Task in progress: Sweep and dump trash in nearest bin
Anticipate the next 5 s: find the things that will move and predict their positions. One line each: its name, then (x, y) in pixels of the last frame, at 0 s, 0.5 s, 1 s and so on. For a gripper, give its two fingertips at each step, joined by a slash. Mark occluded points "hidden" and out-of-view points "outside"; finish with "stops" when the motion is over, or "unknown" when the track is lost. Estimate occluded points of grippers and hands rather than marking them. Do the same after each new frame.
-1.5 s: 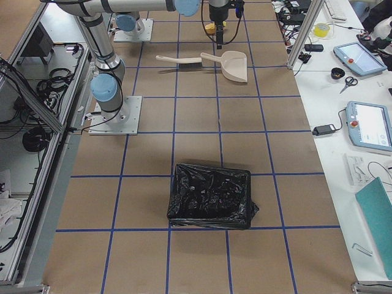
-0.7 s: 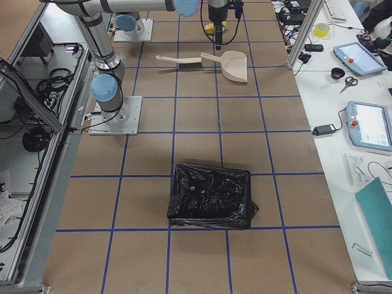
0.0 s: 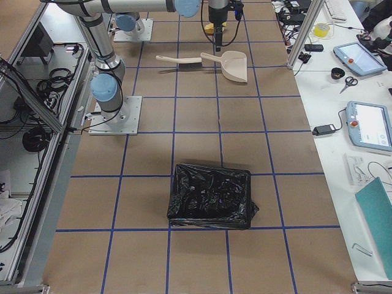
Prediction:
robot's left gripper: outside outside outside outside outside/(230, 8) (231, 20)/(229, 28) (227, 36)/(223, 44) (220, 47)/(216, 55) (215, 53)/(210, 61) (212, 55)/(207, 62) (210, 59)/(208, 62)
robot's right gripper: (218, 38)/(218, 50) (217, 39)/(218, 51) (212, 43)/(212, 55) (204, 44)/(202, 56) (191, 42)/(190, 53) (182, 44)/(182, 55) (176, 51)/(177, 60) (170, 52)/(172, 61) (166, 58)/(167, 65) stops

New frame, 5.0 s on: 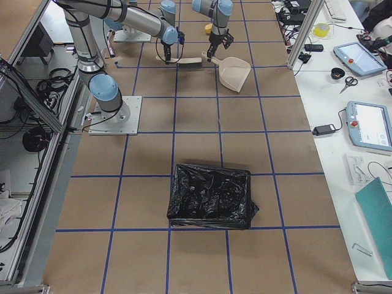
beige hand brush with black bristles: (183, 61) (184, 60) (184, 59) (185, 57) (187, 50) (190, 45) (193, 42) (197, 38) (204, 33) (207, 32) (210, 32)
beige dustpan: (232, 71) (241, 50) (251, 28) (256, 10) (240, 4) (228, 1) (221, 4) (217, 8) (217, 12) stops
robot's left gripper: (210, 59)/(208, 61) (218, 50)/(216, 53) (236, 22)/(234, 25) outside outside outside outside outside outside outside outside
robot's right gripper: (166, 59)/(167, 64) (165, 60)/(166, 63) (165, 60)/(166, 63) (167, 58)/(167, 60) (169, 50)/(170, 52) (171, 43)/(172, 46) (176, 38)/(176, 40) (182, 33)/(182, 35) (186, 29)/(186, 31) (191, 30)/(191, 31) (194, 27)/(194, 29)

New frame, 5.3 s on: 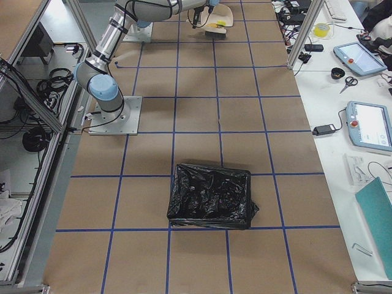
beige hand brush with black bristles: (212, 31) (216, 23) (218, 16) (217, 12) (217, 7) (217, 6) (216, 6) (208, 19) (200, 32) (192, 46) (187, 57)
beige dustpan: (217, 15) (217, 15) (217, 15) (217, 15) (218, 15) (219, 15) (222, 14) (225, 9) hidden hidden hidden
orange-yellow lump: (212, 26) (214, 21) (216, 16) (216, 16) (216, 15) (217, 15) (218, 14) (222, 10) hidden hidden hidden
yellow sponge piece: (221, 23) (225, 18) (227, 14) (228, 14) (228, 14) (228, 13) (228, 11) (232, 6) hidden hidden hidden
small tan food scrap: (221, 28) hidden hidden hidden (224, 19) (225, 18) (227, 17) (231, 13) hidden hidden hidden
robot's left gripper: (217, 0)/outside (217, 0)/(213, 0) (217, 0)/(213, 0) outside outside outside outside outside outside outside outside
robot's right gripper: (195, 25)/(195, 27) (198, 20)/(198, 22) (200, 13)/(200, 16) (200, 7)/(200, 10) (198, 4)/(197, 7) (195, 2)/(194, 5) (196, 1)/(196, 4) (187, 18)/(187, 21) (175, 36)/(175, 39) (170, 48)/(170, 51) (168, 54)/(168, 56)

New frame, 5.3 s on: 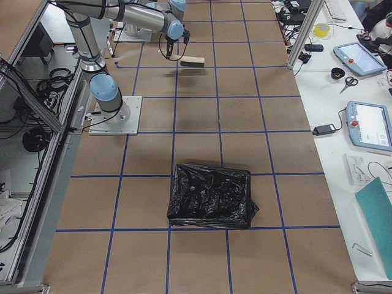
beige dustpan: hidden hidden hidden hidden hidden hidden hidden hidden hidden (248, 21) (245, 37)
robot's left gripper: outside outside outside outside outside outside outside outside outside (227, 14)/(226, 17) (224, 34)/(224, 37)
robot's right gripper: (168, 56)/(167, 59) (167, 59)/(167, 62) (167, 59)/(167, 62) (167, 60)/(167, 62) (168, 58)/(168, 63) (170, 55)/(169, 62) (176, 47)/(176, 56) (182, 43)/(182, 51) (191, 43)/(192, 52) (209, 42)/(210, 52) (213, 39)/(213, 50)

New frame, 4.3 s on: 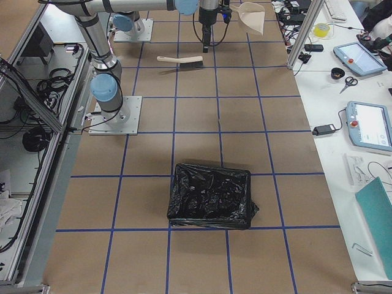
beige dustpan: (249, 16) (246, 31) (244, 47) (241, 60) (238, 64) (236, 66) stops
robot's left gripper: (227, 7)/(227, 10) (225, 28)/(225, 31) (222, 44)/(222, 47) (219, 53)/(219, 56) (217, 56)/(217, 60) (214, 59)/(214, 62) (214, 53)/(214, 60) (220, 38)/(221, 46) (227, 9)/(228, 16) outside outside
robot's right gripper: (203, 42)/(204, 52) (214, 40)/(214, 51) (209, 35)/(210, 46) (207, 35)/(208, 45) (208, 38)/(209, 47) (208, 38)/(209, 48) (208, 39)/(209, 48) (208, 38)/(209, 48) (207, 36)/(209, 46) stops

